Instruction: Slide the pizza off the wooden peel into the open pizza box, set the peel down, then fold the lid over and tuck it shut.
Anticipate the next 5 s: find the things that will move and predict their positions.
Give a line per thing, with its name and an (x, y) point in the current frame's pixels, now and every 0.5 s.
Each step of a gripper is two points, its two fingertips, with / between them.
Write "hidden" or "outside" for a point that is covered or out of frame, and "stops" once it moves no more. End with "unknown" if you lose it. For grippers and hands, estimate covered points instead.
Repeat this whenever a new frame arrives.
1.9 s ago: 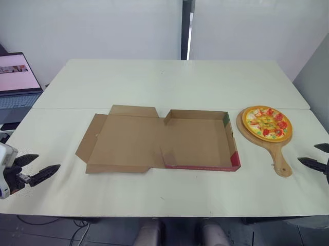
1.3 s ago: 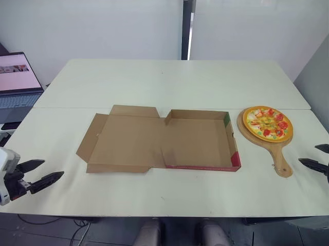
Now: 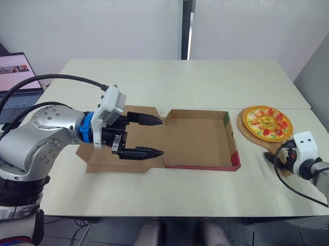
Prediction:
toy pizza: (268, 124) (267, 121) (267, 119) (270, 116) (275, 113) (272, 112) (271, 112) (265, 111) (266, 109) (265, 101) (249, 92)
wooden pizza peel: (268, 136) (267, 134) (267, 132) (270, 129) (275, 126) (273, 125) (272, 125) (267, 123) (268, 122) (268, 115) (254, 106)
left gripper: (164, 122)/(164, 153) (163, 120)/(164, 150) (163, 118)/(164, 147) (159, 116)/(161, 145) (154, 115)/(157, 144) (182, 119)/(182, 150) (186, 118)/(187, 149) (186, 118)/(187, 149) (183, 118)/(184, 148) (179, 117)/(180, 146) (165, 116)/(167, 144)
right gripper: (280, 147)/(264, 153) (280, 146)/(267, 151) (280, 146)/(269, 149) (288, 138)/(276, 142) (298, 129)/(284, 134) (292, 131)/(274, 140) (288, 134)/(270, 141) (284, 137)/(272, 141) (284, 137)/(274, 141) (284, 130)/(274, 133) (279, 120)/(269, 126)

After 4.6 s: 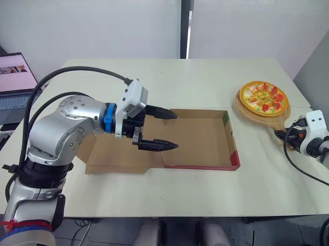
toy pizza: (264, 98) (246, 90) (225, 101) (221, 107) (219, 111) (211, 120) (197, 138) (192, 145) stops
wooden pizza peel: (267, 113) (251, 105) (233, 114) (231, 116) (232, 117) (237, 108) (252, 92) (277, 105) (287, 125) (284, 136) (282, 140)
left gripper: (178, 117)/(179, 146) (162, 116)/(164, 143) (152, 117)/(156, 143) (152, 117)/(155, 143) (152, 121)/(155, 147) (152, 123)/(155, 149) (152, 124)/(154, 150) (162, 117)/(165, 144) (173, 112)/(176, 140) (180, 111)/(183, 140) (159, 123)/(166, 145)
right gripper: (284, 128)/(274, 132) (277, 118)/(267, 124) (262, 122)/(254, 131) (262, 121)/(256, 131) (262, 121)/(256, 131) (268, 113)/(262, 124) (284, 100)/(278, 111) (303, 122)/(292, 129) (310, 147)/(295, 150) (308, 156)/(291, 160) (286, 142)/(270, 155)

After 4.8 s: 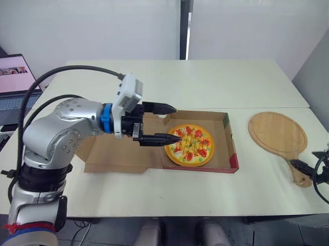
cardboard pizza box: (160, 140) (160, 140) (160, 140) (160, 140) (160, 140) (159, 138) (161, 134) (163, 131) (167, 126) (174, 121) (181, 115)
left gripper: (177, 111)/(181, 139) (131, 142)/(142, 153) (104, 167)/(114, 164) (105, 172)/(108, 160) (105, 165)/(106, 155) (106, 161)/(106, 158) (109, 154)/(110, 151) (112, 146)/(113, 143) (119, 133)/(120, 131) (130, 113)/(132, 111) (136, 103)/(137, 101)
right gripper: (312, 153)/(290, 161) (248, 125)/(240, 146) (205, 109)/(208, 138) (199, 109)/(203, 138) (197, 109)/(201, 138) (202, 110)/(206, 136) (216, 115)/(219, 132) (231, 119)/(233, 128) (239, 123)/(239, 126) (236, 127)/(234, 129) (238, 136)/(235, 138)

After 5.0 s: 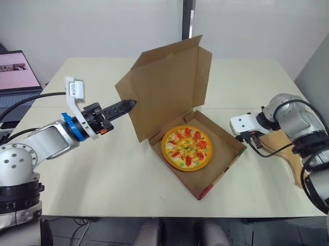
cardboard pizza box: (181, 115) (199, 116) (203, 118) (206, 119) stops
left gripper: (136, 103)/(137, 101) (157, 93)/(158, 92) (165, 88)/(166, 88) (168, 86)/(169, 87) (168, 86)/(169, 87) (168, 86)/(169, 87) (161, 78)/(165, 80) (154, 69)/(161, 73) (150, 62)/(157, 64) (159, 66)/(163, 68) (161, 72)/(163, 73)
right gripper: (238, 136)/(235, 138) (245, 154)/(244, 157) (238, 167)/(237, 170) (246, 161)/(246, 165) (260, 101)/(240, 114) (261, 91)/(247, 96) (258, 91)/(249, 94) (255, 92)/(251, 93) (255, 92)/(252, 93) (254, 93)/(251, 94) (251, 94)/(248, 95)

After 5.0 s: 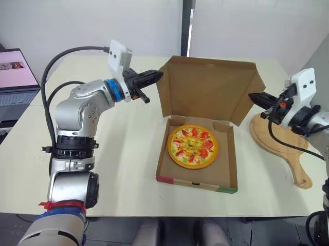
toy pizza: (193, 147) (192, 147) (193, 143) (193, 142) (193, 142) (192, 142) (191, 141) (188, 143) stops
cardboard pizza box: (204, 120) (204, 121) (204, 115) (204, 120) (202, 131) (200, 139) (198, 139) (194, 145) (189, 150) stops
left gripper: (161, 72)/(163, 73) (166, 77)/(168, 78) (169, 69)/(171, 71) (166, 78)/(168, 80) (162, 96)/(164, 98) (158, 108)/(160, 110) (155, 107)/(157, 109) (154, 113)/(156, 115) (150, 126)/(152, 128) (153, 127)/(155, 129) (152, 129)/(154, 131)
right gripper: (251, 94)/(248, 95) (247, 92)/(245, 93) (246, 84)/(243, 85) (245, 89)/(243, 90) (243, 101)/(241, 103) (239, 111)/(237, 113) (234, 110)/(232, 112) (233, 124)/(231, 126) (229, 140)/(227, 142) (231, 163)/(222, 176) (254, 141)/(249, 146)

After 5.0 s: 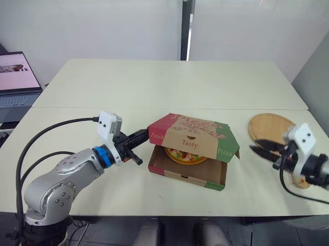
left gripper: (152, 129)/(154, 131) (153, 138)/(156, 140) (150, 140)/(152, 144) (143, 139)/(146, 145) (136, 137)/(139, 145) (154, 126)/(155, 129) (167, 127)/(168, 129) (168, 130)/(169, 131) (170, 132)/(171, 134) stops
right gripper: (254, 141)/(249, 146) (238, 140)/(235, 143) (232, 142)/(230, 144) (233, 146)/(232, 149) (235, 150)/(233, 153) (233, 155)/(231, 158) (228, 161)/(227, 163) (225, 168)/(223, 170) (227, 176)/(226, 178) (232, 173)/(231, 174) (226, 166)/(225, 169)

